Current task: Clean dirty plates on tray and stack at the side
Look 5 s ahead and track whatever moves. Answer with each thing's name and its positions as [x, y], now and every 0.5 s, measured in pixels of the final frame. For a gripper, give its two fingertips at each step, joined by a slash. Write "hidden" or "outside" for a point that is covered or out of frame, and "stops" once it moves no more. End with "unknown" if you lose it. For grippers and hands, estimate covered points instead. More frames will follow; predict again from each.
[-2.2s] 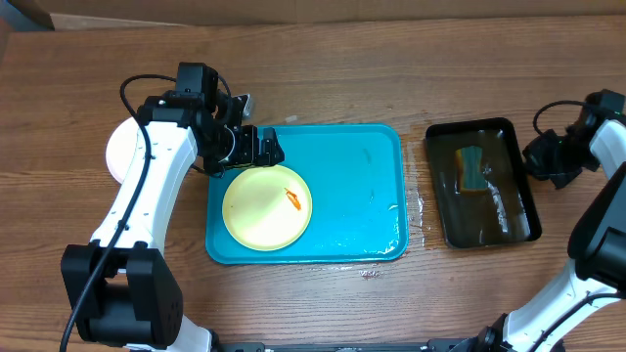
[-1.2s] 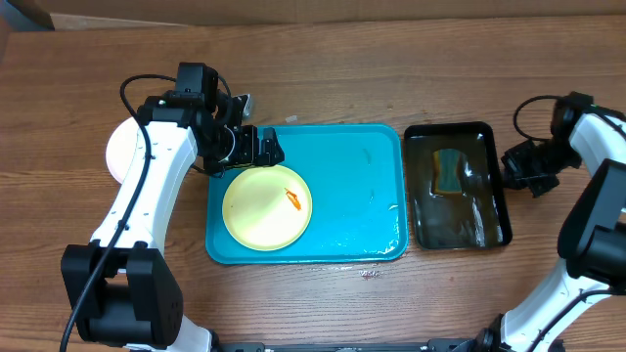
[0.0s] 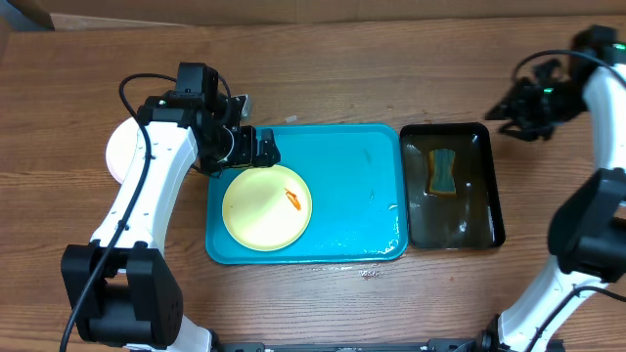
yellow plate: [267, 207] [267, 207] [267, 207] [267, 207] [268, 207] [271, 200] [302, 168] stops
robot's left gripper: [236, 163]/[278, 157] [220, 158]/[263, 147] [158, 182]/[195, 155] [159, 185]/[196, 157] [159, 185]/[196, 157] [160, 187]/[197, 159] [166, 188]/[202, 159] [218, 166]/[260, 151] [250, 165]/[270, 161] [260, 176]/[275, 172] [260, 181]/[271, 179]
robot's right gripper: [484, 119]/[496, 130] [342, 141]/[358, 139] [277, 173]/[291, 164] [290, 179]/[302, 172] [303, 179]/[308, 177] [312, 176]/[312, 176] [342, 153]/[360, 147] [375, 126]/[395, 124] [453, 124]/[475, 128] [456, 126]/[480, 131] [448, 139]/[470, 143]

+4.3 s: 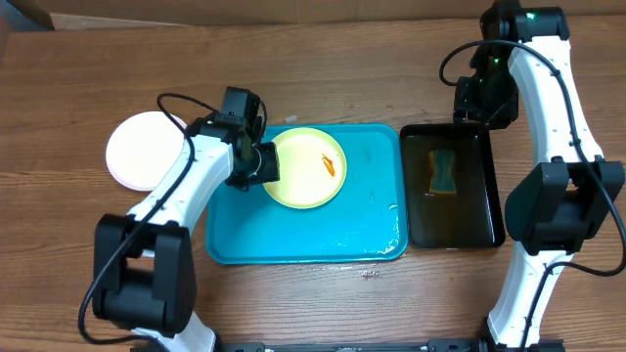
robot's right gripper: [456, 126]/[479, 131] [453, 130]/[475, 135] [447, 143]/[468, 147] [447, 143]/[469, 148] [446, 143]/[468, 147] [446, 142]/[468, 146] [444, 142]/[470, 147] [428, 166]/[453, 169] [434, 165]/[436, 165] [431, 174]/[444, 176] [433, 185]/[446, 187]

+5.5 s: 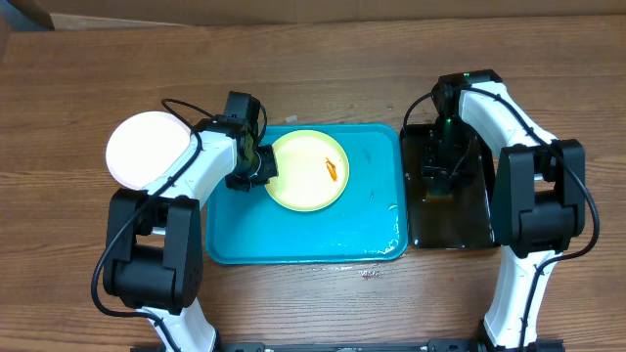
green and yellow sponge: [438, 176] [438, 178] [438, 178] [438, 178] [438, 178] [438, 178] [438, 180] [439, 182] [439, 181] [440, 176] [448, 164]
robot's right gripper: [429, 189]/[451, 192] [431, 189]/[450, 192] [427, 165]/[453, 170] [430, 161]/[445, 164] [428, 169]/[448, 173] [427, 170]/[449, 174] [428, 179]/[450, 183] [431, 186]/[451, 190] [439, 182]/[440, 183] [442, 170]/[442, 170] [455, 146]/[455, 146]

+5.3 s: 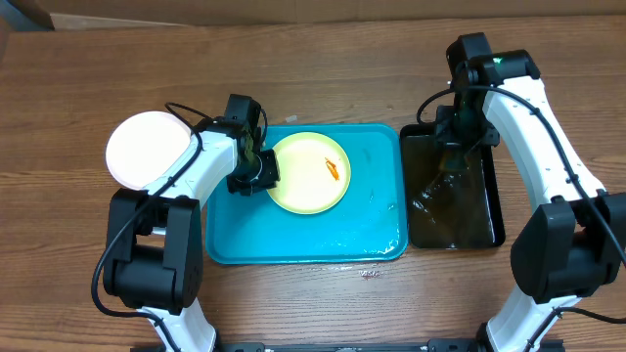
green and yellow sponge: [453, 156] [451, 155] [443, 152] [442, 149] [443, 146] [408, 144] [351, 158] [334, 172] [320, 177] [310, 173] [328, 146]
robot's right gripper: [457, 147]/[457, 147] [457, 145]/[457, 145] [442, 142]/[442, 142] [440, 140]/[440, 140] [449, 136]/[449, 136] [412, 132]/[412, 132] [341, 147]/[341, 147] [344, 160]/[344, 159] [338, 168]/[338, 168] [290, 185]/[290, 185] [333, 138]/[333, 138]

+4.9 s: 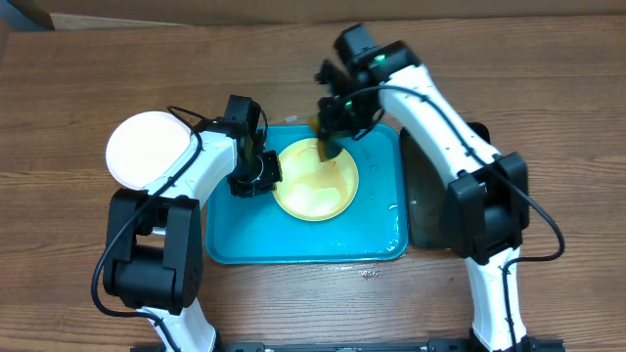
green and yellow sponge: [326, 139] [335, 164] [309, 162] [337, 126] [328, 153] [316, 147] [357, 136] [433, 166] [448, 176] stops
robot's right gripper: [323, 138]/[324, 138] [334, 164]/[334, 164] [309, 161]/[309, 161] [335, 127]/[335, 127] [327, 153]/[328, 153] [314, 145]/[314, 145] [345, 136]/[345, 136] [444, 164]/[444, 164] [441, 167]/[468, 170] [490, 129]/[525, 143] [520, 129]/[564, 154]

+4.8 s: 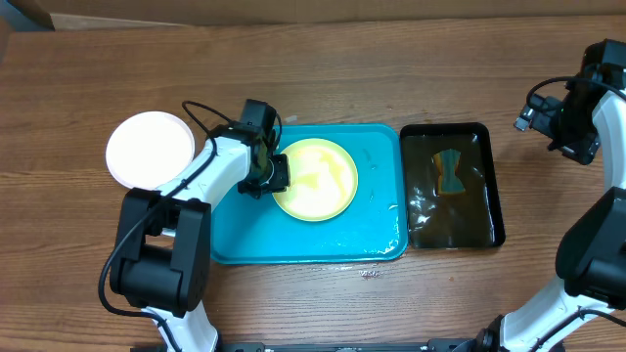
yellow plate: [315, 179] [317, 181] [319, 145] [378, 124] [424, 142] [437, 149] [401, 139] [327, 127] [165, 119] [124, 138] [129, 151]
robot's left gripper: [271, 187]/[283, 185] [276, 185]/[276, 185] [277, 143]/[277, 143] [336, 115]/[337, 115] [411, 133]/[411, 133] [429, 132]/[429, 132] [417, 147]/[418, 147] [273, 115]/[273, 115] [105, 146]/[105, 146] [83, 159]/[83, 158] [111, 148]/[131, 130]

